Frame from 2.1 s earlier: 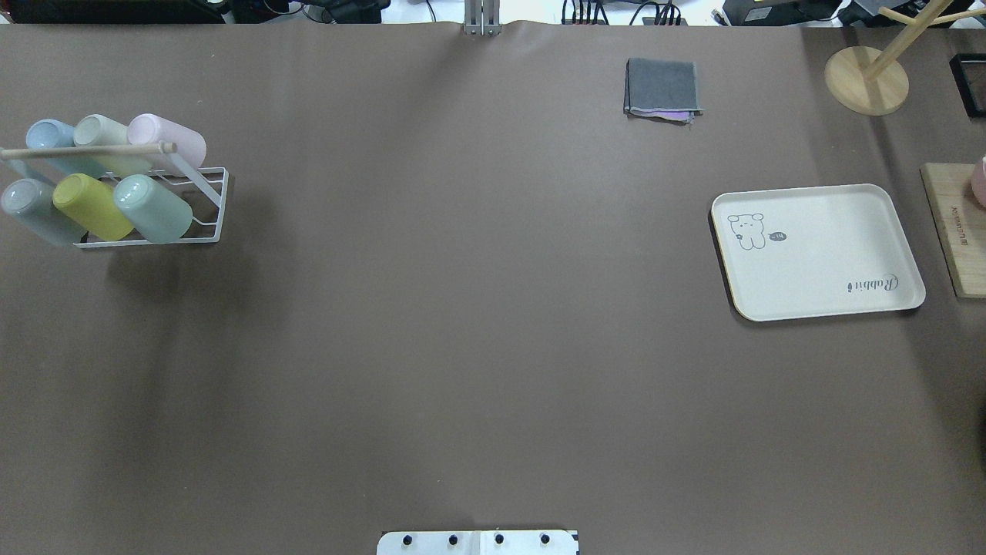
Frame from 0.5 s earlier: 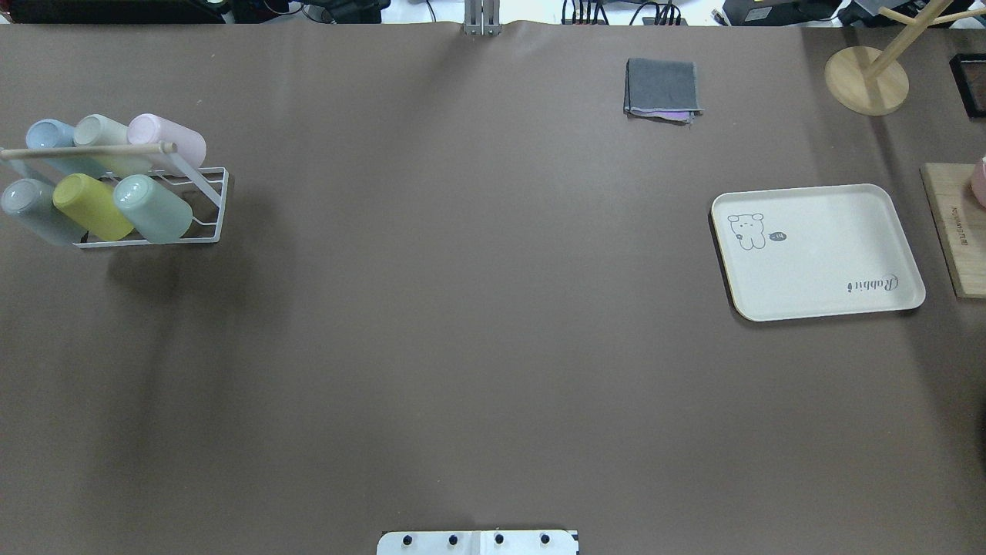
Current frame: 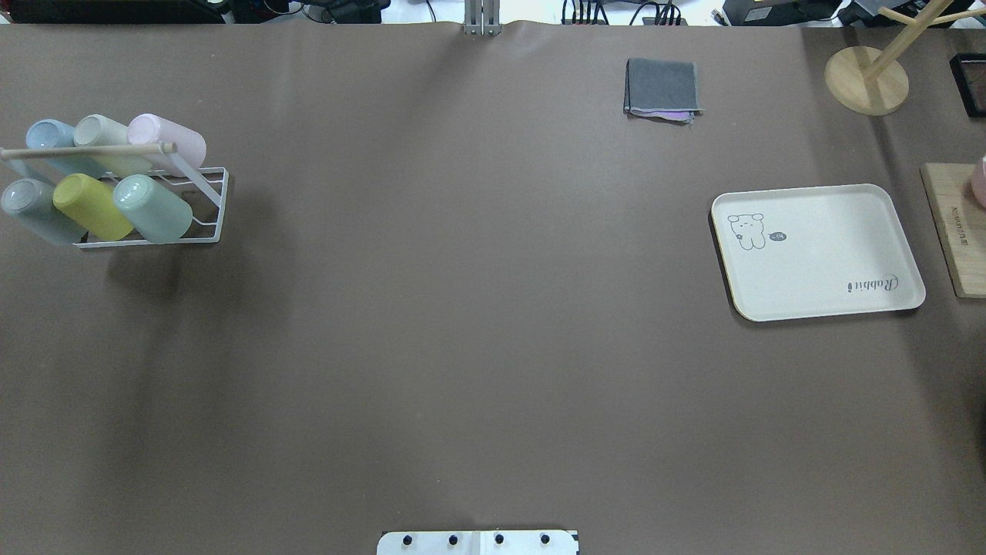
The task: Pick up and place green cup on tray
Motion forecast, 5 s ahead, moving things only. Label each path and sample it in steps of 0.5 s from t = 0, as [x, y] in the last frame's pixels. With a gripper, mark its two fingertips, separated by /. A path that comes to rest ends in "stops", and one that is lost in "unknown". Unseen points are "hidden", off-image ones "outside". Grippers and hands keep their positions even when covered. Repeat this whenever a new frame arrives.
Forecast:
robot's left gripper: outside outside outside outside outside outside/[10, 203] [32, 117]/[12, 193] [114, 175]/[73, 236] [135, 214]/[81, 258] [173, 233]/[116, 266] [187, 229]/[130, 258]
robot's right gripper: outside outside [974, 230]/outside [930, 228]/outside [904, 232]/[963, 235] [900, 236]/[950, 238] [901, 242]/[941, 244] [895, 254]/[932, 254] [895, 257]/[926, 258] [905, 260]/[917, 260] [907, 262]/[917, 262]

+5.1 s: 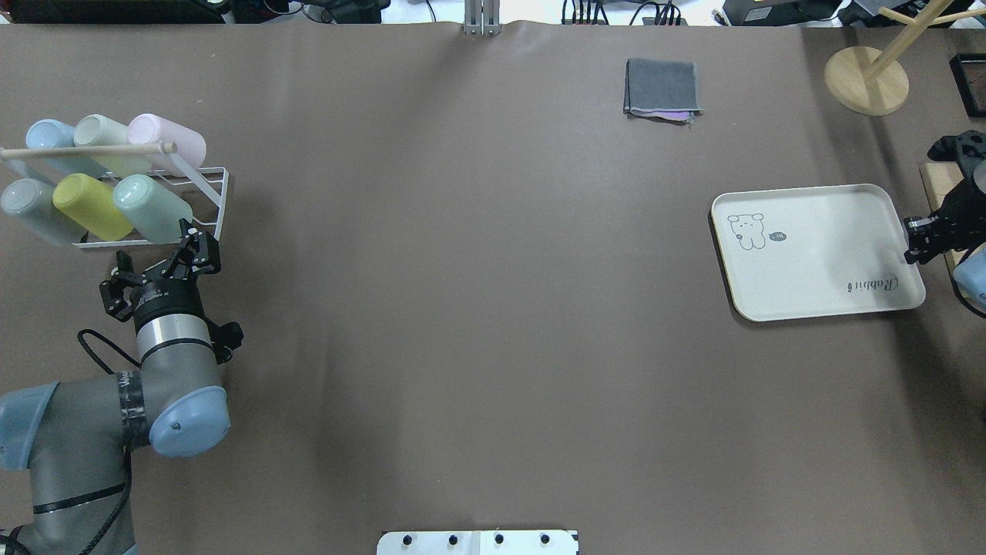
white rabbit-print tray: [818, 253] [818, 253] [819, 253] [821, 253] [822, 249] [820, 241] [810, 231] [801, 205] [777, 176] [687, 166] [570, 181]
robot's left gripper: [184, 227]/[127, 256] [176, 224]/[118, 251] [181, 223]/[121, 248] [189, 218]/[130, 241] [184, 213]/[123, 234] [183, 205]/[120, 226] [187, 202]/[124, 223] stops
robot's right gripper: [907, 262]/[918, 262] [906, 262]/[920, 262] [907, 263]/[920, 263] [907, 264]/[920, 264] [909, 264]/[916, 264] [909, 263]/[913, 263] [903, 252]/[906, 252] [904, 228]/[907, 229] [887, 202]/[890, 202] [793, 193]/[795, 194] [674, 206]/[677, 207]

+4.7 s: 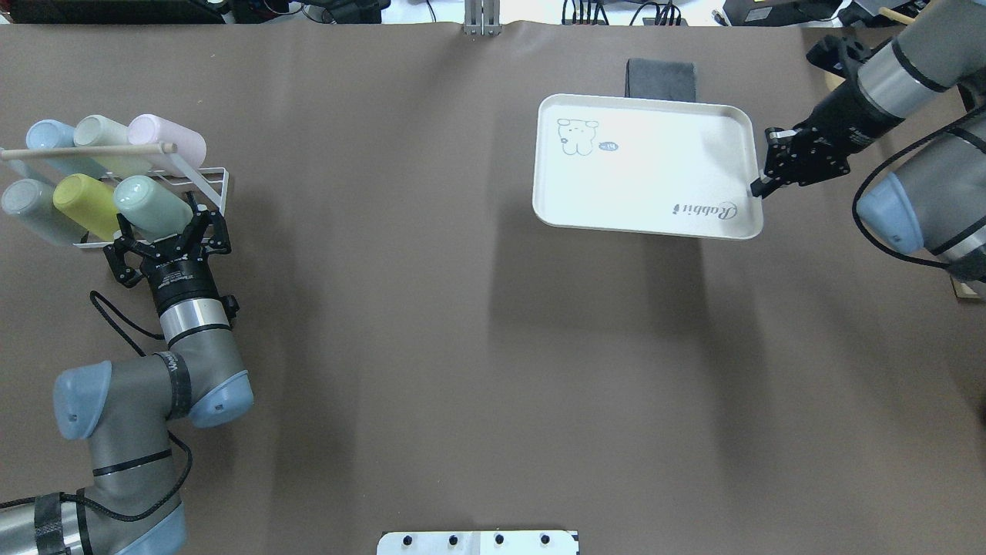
green cup: [153, 208] [153, 208] [151, 207] [148, 203] [129, 194] [98, 177] [68, 152] [81, 128] [164, 141] [285, 160] [382, 184]
white rabbit-print tray: [647, 166] [536, 188] [462, 209] [431, 233] [427, 247] [426, 257] stops
robot's left gripper: [188, 197]/[125, 216] [187, 198]/[124, 217] [185, 199]/[125, 217] [176, 196]/[130, 210] [158, 186]/[110, 201] [144, 175]/[93, 191] [102, 144]/[49, 164] [88, 103]/[64, 137] [162, 115]/[181, 159] [275, 137]/[307, 182] [373, 164]/[403, 204]
robot's right gripper: [753, 194]/[756, 195] [643, 213]/[646, 214] [565, 228]/[568, 229] [528, 254]/[531, 254] [525, 270]/[528, 270] [523, 278]/[525, 278] [510, 276]/[535, 281] [549, 220]/[599, 235] [653, 184]/[702, 201] [783, 202]/[827, 214] [877, 201]/[922, 205]

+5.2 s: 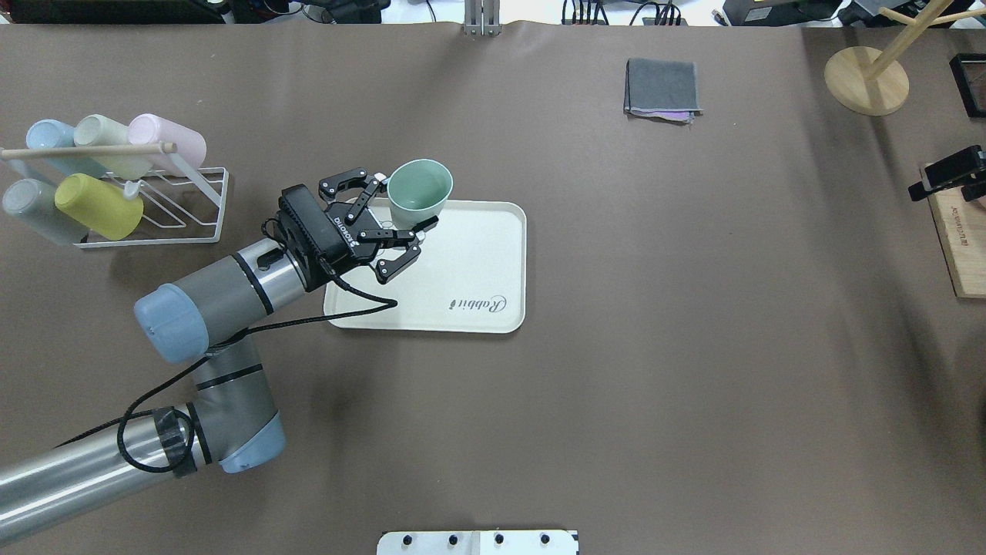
green cup: [417, 194] [435, 213] [430, 224] [433, 230] [436, 235] [437, 237] [432, 245] [426, 252] stops
robot's left gripper: [404, 179]/[432, 218] [425, 201]/[449, 237] [420, 213]/[444, 245] [420, 220]/[443, 251] [425, 226]/[449, 257] [426, 229]/[449, 260] [427, 227]/[452, 260] [422, 223]/[453, 266] [429, 206]/[463, 251] [398, 87]/[445, 133] outside/[278, 32]
robot's right gripper: [911, 197]/[960, 197] outside outside outside outside stops

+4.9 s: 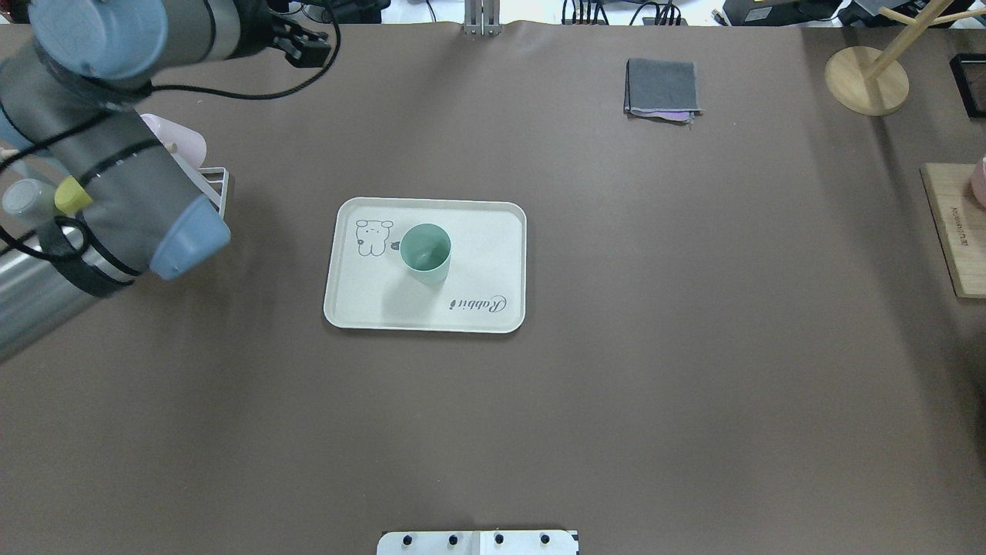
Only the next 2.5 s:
robot's left gripper: [254, 1]/[313, 43] [25, 12]/[92, 30] outside outside outside outside

